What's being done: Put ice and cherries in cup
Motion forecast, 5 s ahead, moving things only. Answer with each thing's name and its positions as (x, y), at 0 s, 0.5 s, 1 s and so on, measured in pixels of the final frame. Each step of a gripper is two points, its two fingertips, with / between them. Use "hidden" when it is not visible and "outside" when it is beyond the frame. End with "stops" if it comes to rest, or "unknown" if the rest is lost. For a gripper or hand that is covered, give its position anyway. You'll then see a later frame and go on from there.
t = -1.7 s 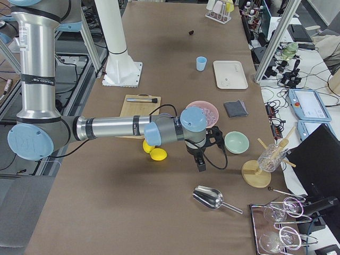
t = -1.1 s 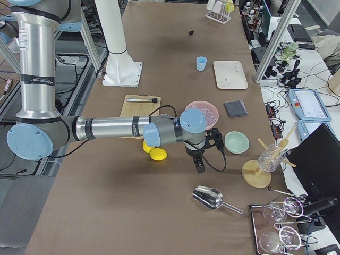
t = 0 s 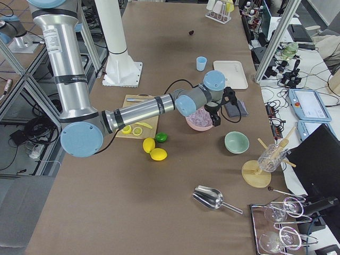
clear ice cube: (202, 121) (202, 121) (202, 121) (202, 121) (202, 121) (202, 120) (202, 119) (201, 117) (201, 103) (201, 85) (201, 67)
robot's right gripper: (207, 110)/(214, 124) (200, 103)/(207, 115) (195, 109)/(202, 120) (194, 111)/(201, 122) (193, 112)/(200, 122) (194, 114)/(199, 122) (195, 116)/(198, 121) (195, 114)/(198, 119) (196, 110)/(199, 115) (198, 86)/(200, 91) (200, 63)/(201, 68)

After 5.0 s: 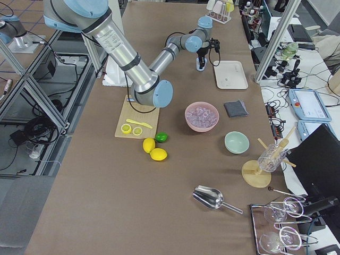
clear ice cube: (201, 67) (201, 63) (201, 59) hidden hidden hidden hidden hidden hidden hidden hidden
robot's right gripper: (200, 63)/(201, 68) (202, 56)/(203, 60) (201, 55)/(201, 59) (201, 57)/(201, 61) (202, 57)/(202, 61) (202, 56)/(202, 60) (201, 55)/(202, 62) (200, 59)/(202, 67) (200, 82)/(204, 91) (197, 104)/(203, 114) (200, 112)/(206, 121)

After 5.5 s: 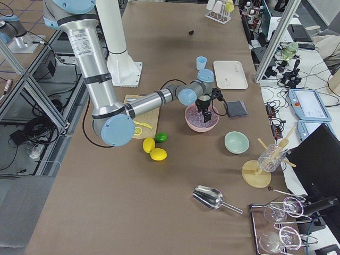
clear ice cube: (208, 120) (207, 118) (206, 117) (205, 115) (207, 101) (207, 81) (206, 64) (203, 58) (203, 58) (202, 60) hidden
robot's right gripper: (199, 113)/(205, 122) (199, 115)/(203, 121) (199, 116)/(202, 121) (199, 113)/(202, 117) (201, 103)/(204, 107) (205, 76)/(206, 80) (204, 61)/(204, 64) (202, 55)/(203, 58) (202, 55)/(203, 58) (202, 55)/(203, 59) (202, 53)/(203, 59)

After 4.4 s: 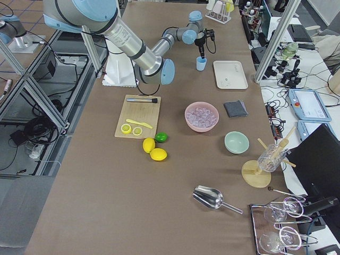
robot's left gripper: (208, 1)/(206, 5) (209, 0)/(207, 4) (209, 4)/(206, 8) (207, 11)/(204, 15) (204, 18)/(200, 21) (203, 20)/(199, 24) (202, 22)/(198, 25) (199, 25)/(196, 29) (193, 30)/(189, 33) (192, 33)/(189, 35) (191, 34)/(190, 35)
robot's right gripper: (202, 55)/(203, 59) (202, 53)/(203, 59) (203, 58)/(204, 65) (204, 71)/(208, 81) (193, 107)/(200, 118) (177, 143)/(185, 156) (186, 150)/(195, 163) (196, 144)/(204, 157) (197, 138)/(204, 152) (195, 140)/(201, 154) (192, 139)/(199, 154)

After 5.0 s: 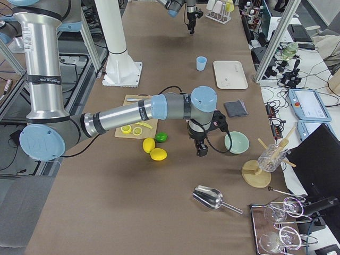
dark cherry: (191, 32) (199, 35) (204, 40) (203, 48) (202, 57) (202, 59) stops
robot's left gripper: (191, 34)/(190, 35) (197, 34)/(195, 35) (205, 45)/(204, 46) (203, 57)/(202, 58) (202, 59)/(201, 60) (202, 57)/(200, 60) (208, 44)/(205, 48) (207, 15)/(205, 19) (200, 2)/(200, 4) outside outside
robot's right gripper: (192, 139)/(199, 154) (190, 139)/(197, 154) (187, 141)/(194, 156) (186, 143)/(192, 158) (184, 146)/(189, 161) (183, 146)/(188, 162) (182, 146)/(188, 163) (184, 144)/(190, 162) (187, 144)/(193, 162) stops

